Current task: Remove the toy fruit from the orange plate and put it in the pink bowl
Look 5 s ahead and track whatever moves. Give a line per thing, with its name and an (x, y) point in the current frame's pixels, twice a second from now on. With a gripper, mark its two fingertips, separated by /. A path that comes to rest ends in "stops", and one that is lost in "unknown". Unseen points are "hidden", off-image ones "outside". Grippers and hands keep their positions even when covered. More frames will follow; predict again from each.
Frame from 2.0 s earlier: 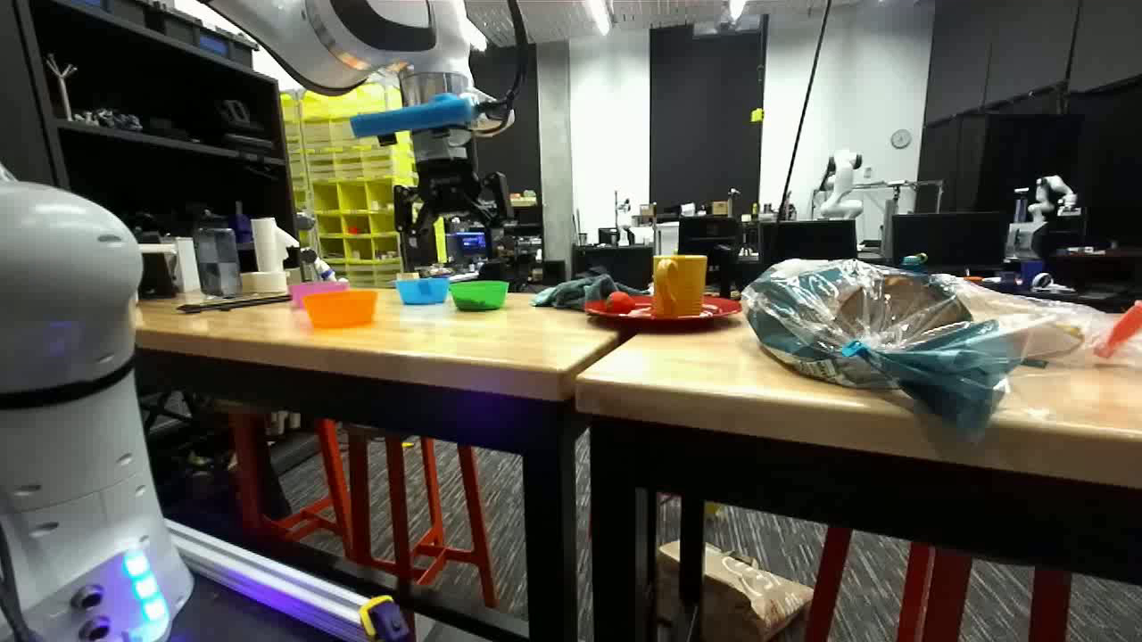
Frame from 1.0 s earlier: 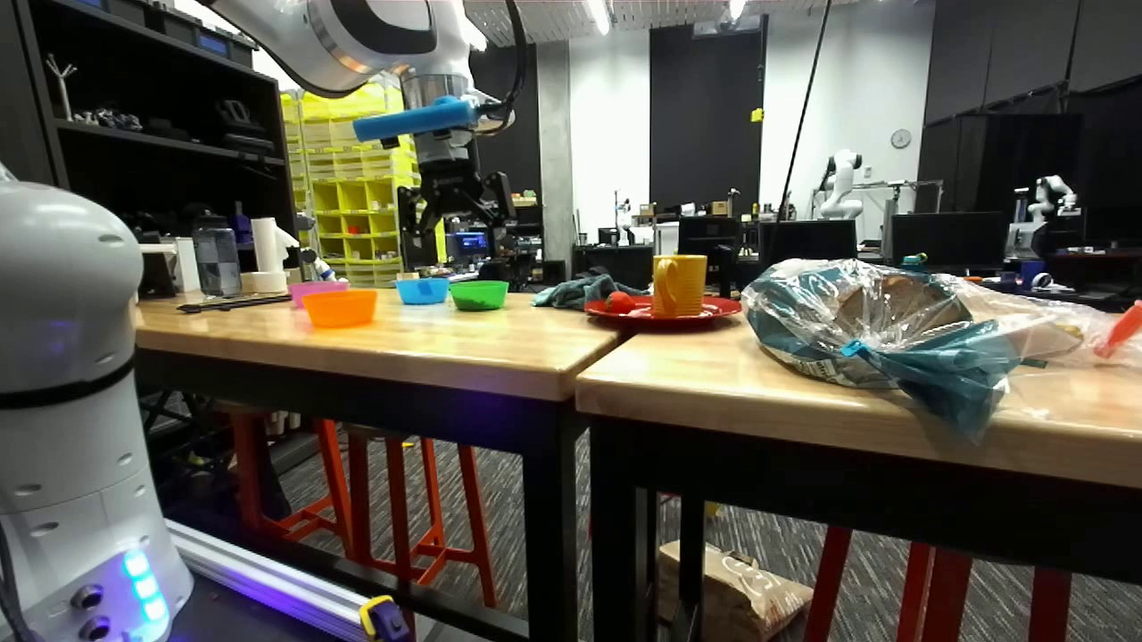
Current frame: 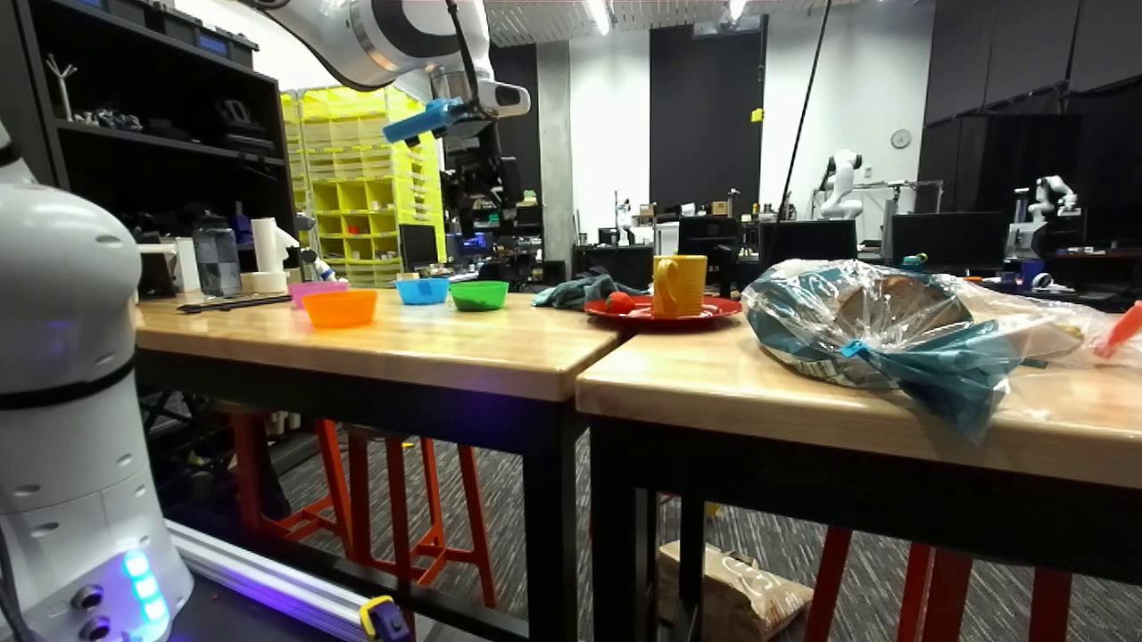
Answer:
black two-finger gripper: (468, 232)/(509, 225) (520, 222)/(545, 218) (550, 218)/(566, 216) (550, 218)/(566, 216) (548, 218)/(564, 216) (549, 226)/(563, 226) (575, 238)/(585, 241) (599, 254)/(610, 258) (620, 276)/(629, 282) (632, 292)/(641, 299) (629, 296)/(636, 303)

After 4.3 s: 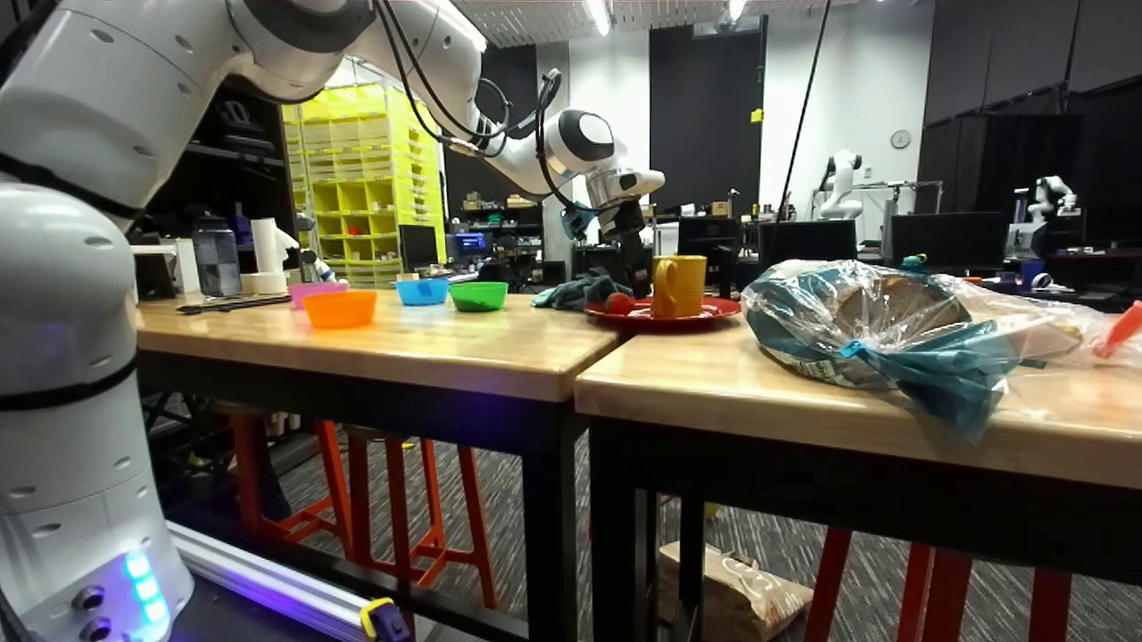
red toy strawberry: (619, 303) (619, 303) (619, 303) (619, 302) (619, 291) (608, 255) (584, 220) (525, 211) (457, 222) (400, 232) (357, 238)
black two-finger gripper: (633, 291)/(642, 298) (630, 295)/(638, 301) (626, 299)/(633, 305) (623, 302)/(628, 308) (619, 292)/(628, 296) (604, 258)/(618, 261) (575, 223)/(597, 226) (515, 214)/(542, 217) (446, 225)/(475, 227) (390, 236)/(422, 238) (343, 242)/(379, 244)

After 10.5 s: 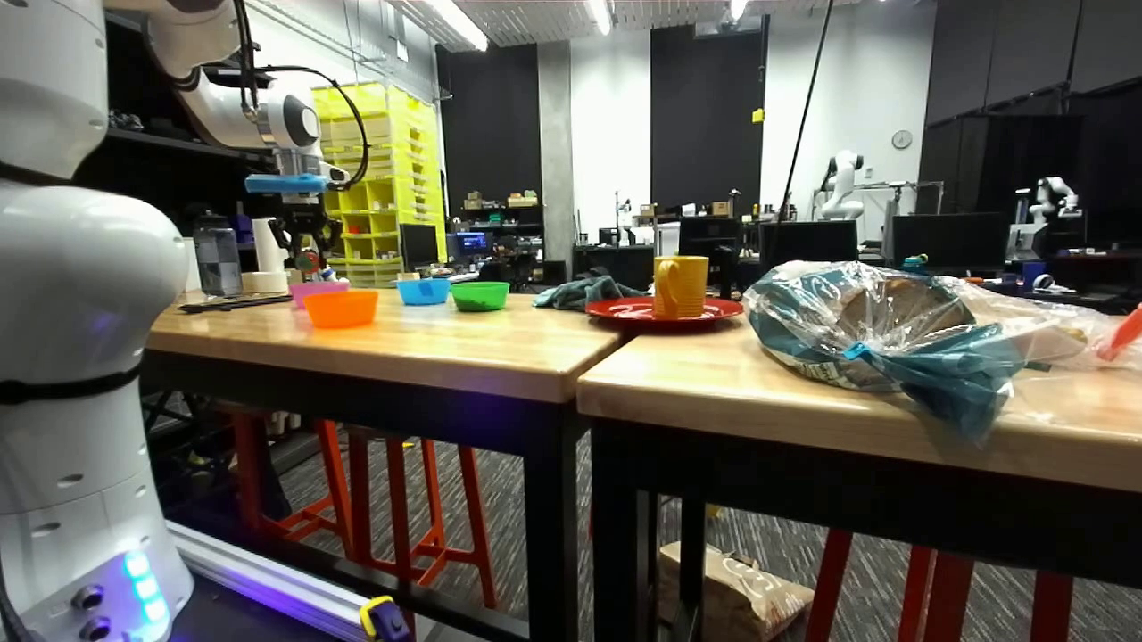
red toy strawberry: (309, 260) (312, 272) (315, 282) (319, 291) stops
black two-finger gripper: (294, 264)/(325, 262) (299, 276)/(329, 274) (302, 285)/(333, 283) (305, 293)/(337, 291) (294, 280)/(332, 279) (281, 263)/(325, 261) (270, 246)/(320, 244) (277, 235)/(328, 232) (292, 222)/(345, 219) (306, 209)/(361, 207) (302, 202)/(360, 201)

